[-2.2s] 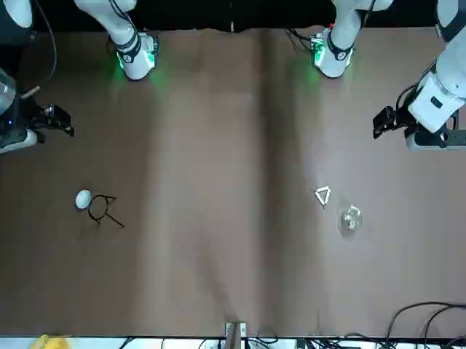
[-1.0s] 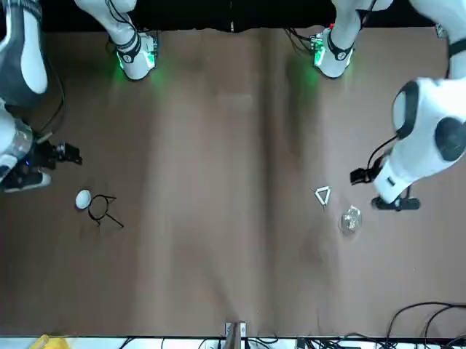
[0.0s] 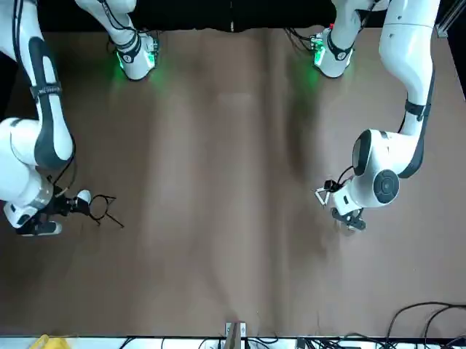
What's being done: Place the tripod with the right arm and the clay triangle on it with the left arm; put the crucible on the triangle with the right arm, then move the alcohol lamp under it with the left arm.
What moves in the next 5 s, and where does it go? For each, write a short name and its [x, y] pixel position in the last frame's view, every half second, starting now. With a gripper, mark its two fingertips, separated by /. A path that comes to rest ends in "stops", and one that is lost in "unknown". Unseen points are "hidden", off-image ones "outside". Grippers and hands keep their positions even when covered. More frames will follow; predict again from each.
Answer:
black metal tripod: [103, 209] [103, 209] [103, 209] [103, 209] [103, 209] [104, 209] [105, 207] [136, 195] [176, 186] [206, 184] [237, 183]
white clay triangle: [323, 195] [323, 195] [323, 195] [323, 195] [323, 195] [323, 195] [324, 196] [331, 193] [331, 189] [322, 184] [312, 179]
left gripper: [89, 208]/[88, 212] [94, 208]/[94, 212] [97, 206]/[97, 210] [97, 205]/[97, 209] [96, 205]/[95, 209] [95, 206]/[95, 209] [94, 204]/[94, 207] [128, 190]/[127, 193] [171, 179]/[171, 181] [205, 176]/[204, 178] [238, 173]/[237, 175]
right gripper: [325, 187]/[327, 190] [321, 188]/[324, 192] [321, 190]/[324, 194] [320, 191]/[324, 195] [320, 192]/[323, 195] [320, 192]/[322, 194] [321, 192]/[323, 195] [326, 189]/[327, 192] [325, 185]/[326, 188] [319, 180]/[320, 183] [312, 176]/[313, 179]

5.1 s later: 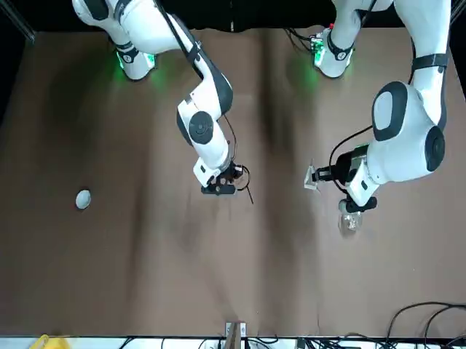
white clay triangle: [311, 179] [303, 177] [296, 175] [289, 173] [283, 174] [275, 181] [265, 187] [253, 188] [237, 183] [235, 182] [238, 179]
left gripper: [242, 172]/[241, 174] [242, 174]/[241, 176] [242, 176]/[241, 178] [243, 177]/[241, 179] [244, 176]/[242, 179] [245, 177]/[241, 183] [233, 177]/[229, 185] [187, 182]/[185, 189] [125, 195]/[124, 201] [91, 198]/[91, 206] [82, 200]/[81, 208]
right gripper: [312, 175]/[312, 179] [304, 174]/[305, 177] [297, 172]/[297, 176] [289, 171]/[290, 174] [284, 172]/[284, 175] [276, 178]/[277, 181] [266, 185]/[267, 188] [254, 185]/[255, 188] [238, 178]/[239, 181] stops

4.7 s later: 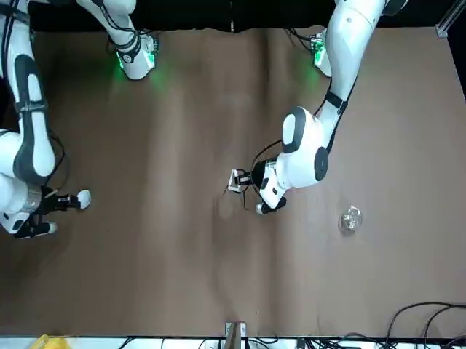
white ceramic crucible: [83, 199] [83, 199] [83, 199] [83, 199] [83, 199] [87, 199] [92, 200] [104, 198] [143, 189] [189, 179] [231, 173]
left gripper: [82, 199]/[81, 207] [81, 200]/[81, 208] [79, 198]/[79, 204] [80, 197]/[81, 204] [82, 197]/[83, 204] [85, 198]/[86, 203] [90, 199]/[90, 204] [101, 197]/[101, 202] [138, 188]/[139, 193] [185, 177]/[185, 182] [228, 168]/[227, 174]
right gripper: [235, 179]/[236, 182] [240, 175]/[240, 178] [241, 175]/[242, 178] [240, 175]/[241, 178] [240, 175]/[241, 179] [266, 184]/[268, 191] [302, 199]/[304, 207] [338, 212]/[339, 220] [369, 220]/[370, 227] [382, 220]/[394, 233] [383, 220]/[400, 240]

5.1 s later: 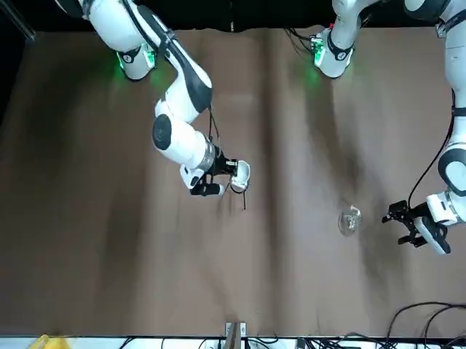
glass alcohol lamp: [350, 220] [350, 220] [350, 220] [350, 220] [350, 220] [350, 220] [351, 219] [344, 217] [326, 211] [295, 200] [268, 193]
left gripper: [237, 167]/[237, 172] [238, 171]/[237, 176] [238, 172]/[238, 177] [239, 173]/[238, 177] [238, 173]/[237, 178] [237, 173]/[237, 181] [235, 175]/[234, 184] [231, 176]/[230, 185] [208, 176]/[207, 183] [156, 173]/[155, 178] [110, 166]/[108, 170]
right gripper: [382, 220]/[398, 242] [377, 217]/[390, 245] [372, 212]/[382, 241] [367, 206]/[375, 235] [358, 206]/[367, 234] [351, 205]/[360, 232] [344, 208]/[353, 232] [337, 206]/[343, 231] [321, 200]/[322, 225] [291, 189]/[289, 213] [264, 183]/[262, 206]

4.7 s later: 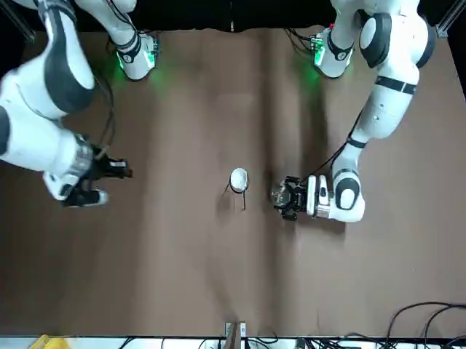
glass alcohol lamp: [280, 195] [257, 192] [254, 192] [253, 191] [254, 195] [254, 199] [254, 199] [254, 200] [252, 198] [249, 194] [245, 191]
left gripper: [132, 172]/[131, 176] [90, 161]/[89, 164] [76, 147]/[75, 150] [68, 138]/[67, 141] [67, 136]/[65, 139] [65, 131]/[64, 134] [65, 123]/[63, 126] stops
right gripper: [277, 184]/[274, 207] [253, 183]/[251, 204] [251, 182]/[249, 204] [250, 182]/[249, 204] [253, 184]/[253, 209] [258, 188]/[259, 214] [266, 191]/[267, 216] [260, 192]/[260, 210] [255, 190]/[256, 206] [252, 186]/[251, 202] [249, 183]/[248, 199]

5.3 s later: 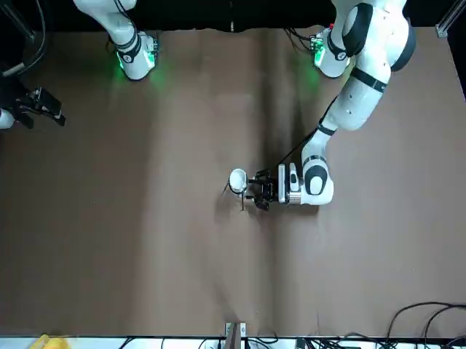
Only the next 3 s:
right gripper: [247, 181]/[245, 197] [254, 183]/[254, 207] [270, 184]/[273, 212] [290, 185]/[299, 214] [310, 186]/[324, 216] [334, 170]/[342, 186] [358, 153]/[361, 156]

